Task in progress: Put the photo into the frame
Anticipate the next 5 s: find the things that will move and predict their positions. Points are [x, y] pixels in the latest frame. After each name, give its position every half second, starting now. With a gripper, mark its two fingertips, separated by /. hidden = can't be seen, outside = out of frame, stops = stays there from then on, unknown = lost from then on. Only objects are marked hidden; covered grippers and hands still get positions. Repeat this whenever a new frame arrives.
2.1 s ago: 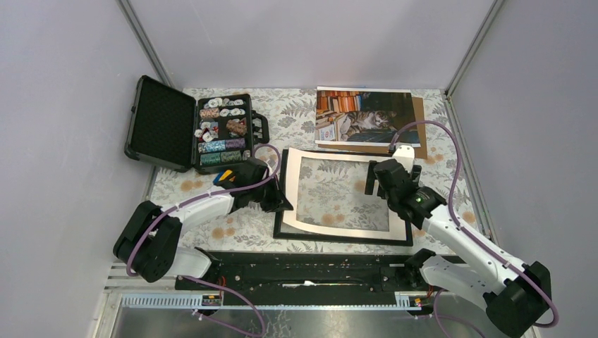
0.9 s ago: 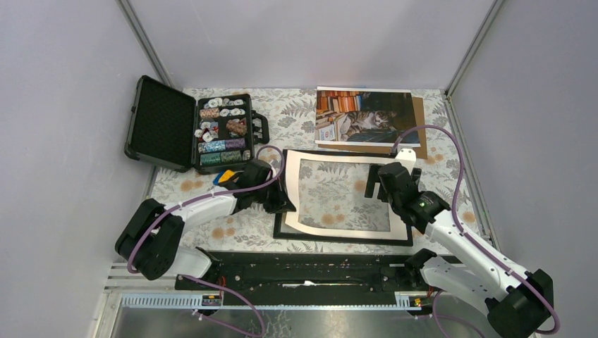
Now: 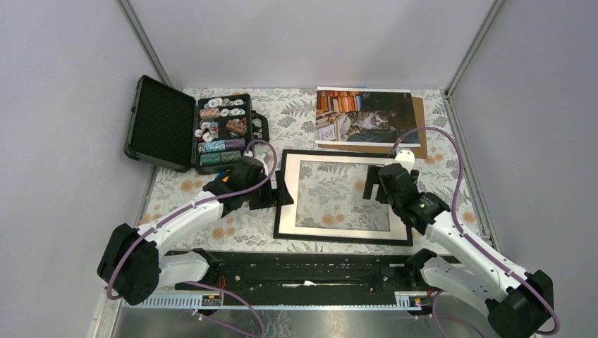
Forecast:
robot's left gripper: [272, 204]/[293, 201] [284, 215]/[304, 211] [282, 207]/[303, 204] [292, 123]/[311, 117] [309, 109]/[328, 103] [311, 123]/[329, 117] [309, 139]/[324, 128] [313, 140]/[329, 128] [316, 138]/[332, 127] [323, 135]/[327, 132] [321, 136]/[321, 136]
robot's right gripper: [368, 186]/[395, 189] [363, 188]/[389, 191] [361, 189]/[387, 192] [349, 119]/[373, 129] [378, 99]/[392, 115] [396, 120]/[413, 134] [403, 131]/[420, 144] [404, 128]/[421, 143] [404, 128]/[421, 142] [404, 128]/[421, 142] [395, 136]/[418, 141]

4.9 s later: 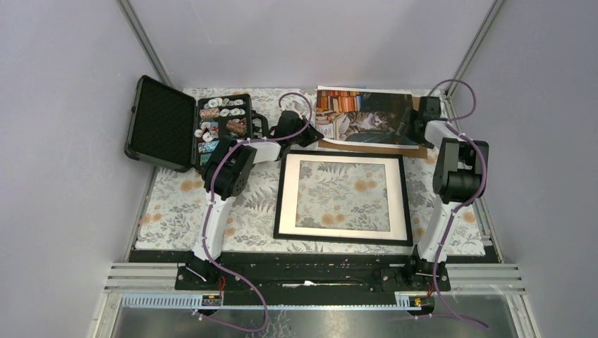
cat photo print: [365, 118] [363, 118] [361, 119] [359, 120] [357, 118] [343, 81] [337, 130] [345, 162] [349, 182] [351, 190] [349, 192]
robot's left gripper: [322, 135]/[322, 135] [319, 132]/[319, 132] [318, 126]/[318, 126] [318, 122]/[318, 122] [294, 117]/[303, 108] [259, 90]/[276, 82] [262, 94]/[281, 89] [270, 99]/[288, 94] [272, 99]/[290, 94] stops
robot's right gripper: [400, 135]/[422, 143] [338, 143]/[355, 128] [332, 141]/[342, 126] [341, 132]/[341, 132] [344, 120]/[344, 120] [355, 85]/[355, 85] [359, 130]/[359, 130] [375, 180]/[375, 180] [380, 199]/[380, 199] [378, 210]/[378, 211] [365, 212]/[372, 223]

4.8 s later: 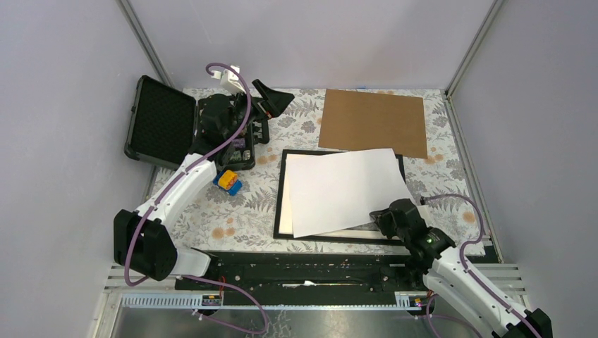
robot's right gripper: [372, 213]/[373, 217] [349, 214]/[364, 222] [346, 196]/[368, 198] [405, 182]/[423, 200] [402, 194]/[418, 213] [399, 194]/[412, 211] [398, 198]/[405, 209] [397, 215]/[397, 215] [398, 217]/[398, 217] [396, 217]/[396, 217] [402, 195]/[416, 217]

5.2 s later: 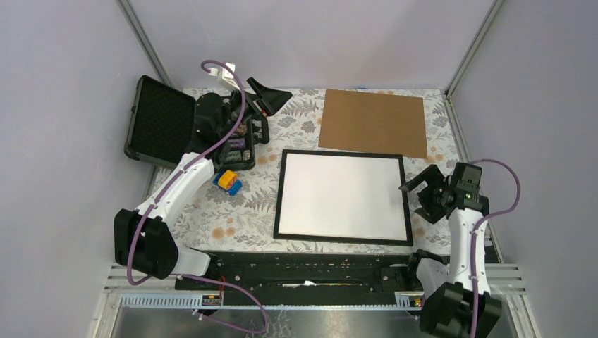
cat photo print: [343, 196] [343, 196] [343, 196] [343, 196] [343, 196] [329, 203] stops
black picture frame: [343, 197] [343, 197] [343, 197] [343, 197] [343, 197] [329, 203] stops
robot's left gripper: [276, 96]/[290, 92] [285, 109]/[298, 102] [317, 112]/[334, 107] [319, 123]/[337, 118] [320, 124]/[338, 120] [317, 122]/[336, 118] [316, 125]/[335, 121] [316, 128]/[335, 121] [320, 129]/[338, 120] [323, 128]/[338, 119] [327, 128]/[340, 117]
robot's right gripper: [401, 187]/[415, 209] [407, 147]/[414, 167] [419, 107]/[427, 126] [401, 127]/[416, 142] [388, 146]/[406, 157] [372, 156]/[392, 166] [411, 114]/[430, 128] [414, 130]/[434, 143] [411, 135]/[430, 146] [410, 131]/[428, 144] [413, 129]/[430, 141]

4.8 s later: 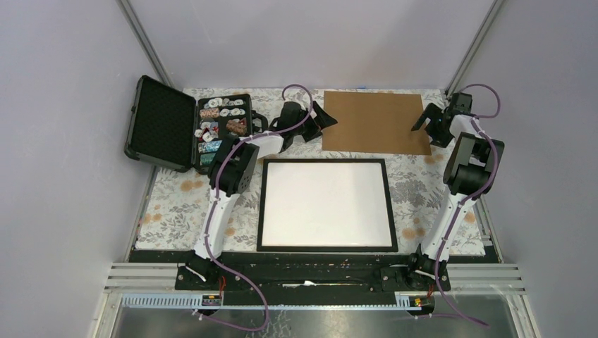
brown backing board: [375, 122] [381, 117] [383, 141] [383, 144] [383, 147] [383, 147] [383, 146] [385, 140] [373, 161] [357, 178] [344, 188]
robot's left gripper: [324, 132]/[337, 121] [335, 122]/[349, 111] [343, 164]/[360, 154] [351, 181]/[370, 174] [341, 176]/[357, 167] [339, 170]/[350, 162] [345, 171]/[354, 164] [350, 168]/[353, 166] [345, 154]/[345, 154] [294, 187]/[294, 187] [287, 194]/[287, 194]
robot's right gripper: [411, 129]/[429, 142] [416, 130]/[435, 142] [421, 134]/[440, 144] [403, 132]/[420, 143] [402, 132]/[419, 143] [402, 132]/[419, 144] [402, 132]/[419, 143] [403, 132]/[419, 143] [404, 131]/[423, 142] [379, 156]/[399, 165] [383, 181]/[403, 194]

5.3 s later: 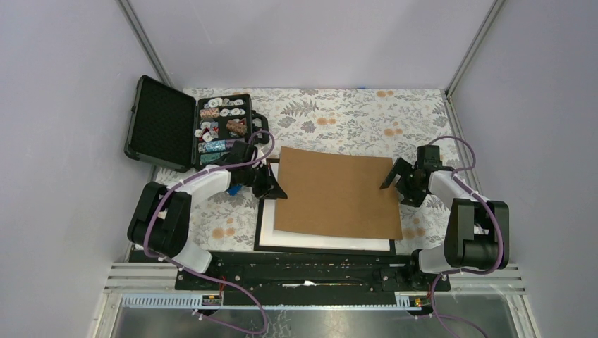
cat photo print: [324, 206] [324, 206] [324, 206] [324, 206] [318, 208] [318, 205] [325, 200] [331, 196] stops
brown backing board: [336, 193] [335, 195] [333, 198] [331, 199] [322, 201] [320, 199] [326, 194] [332, 190] [335, 190] stops
black picture frame: [324, 206] [324, 206] [324, 206] [324, 206] [318, 208] [318, 205] [325, 200] [331, 196] stops
robot's left gripper: [284, 198]/[284, 198] [282, 200]/[283, 200] [279, 205]/[280, 204] [275, 204]/[276, 204] [258, 208]/[270, 202] [238, 209]/[260, 200] [247, 208]/[268, 198] [267, 197]/[288, 188] [270, 197]/[292, 189] [274, 203]/[297, 199] [276, 192]/[300, 189]
robot's right gripper: [382, 187]/[401, 201] [378, 193]/[397, 206] [374, 197]/[392, 211] [376, 198]/[394, 213] [373, 198]/[391, 212] [371, 195]/[388, 209] [368, 190]/[383, 204] [378, 176]/[397, 189] [386, 180]/[405, 191] [385, 184]/[401, 194] [383, 185]/[398, 194]

